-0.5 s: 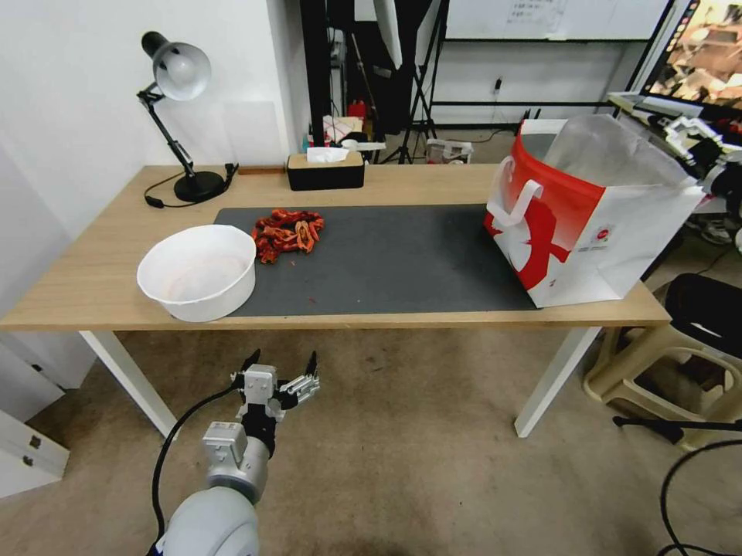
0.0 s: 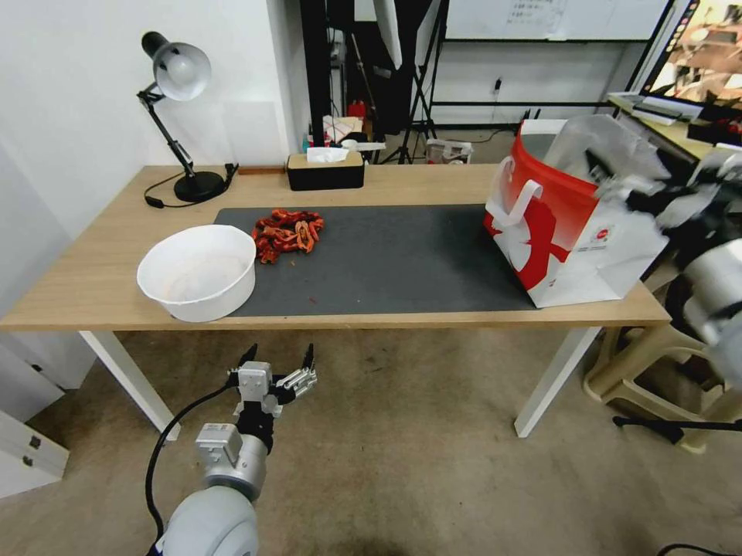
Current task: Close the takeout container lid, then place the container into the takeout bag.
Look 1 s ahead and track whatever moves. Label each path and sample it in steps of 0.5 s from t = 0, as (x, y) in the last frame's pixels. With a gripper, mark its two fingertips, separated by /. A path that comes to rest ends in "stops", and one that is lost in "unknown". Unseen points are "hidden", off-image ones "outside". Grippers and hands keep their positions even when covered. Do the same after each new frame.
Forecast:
robot's right gripper: (648, 150)/(585, 154) (592, 251)/(533, 260) (559, 317)/(507, 320)

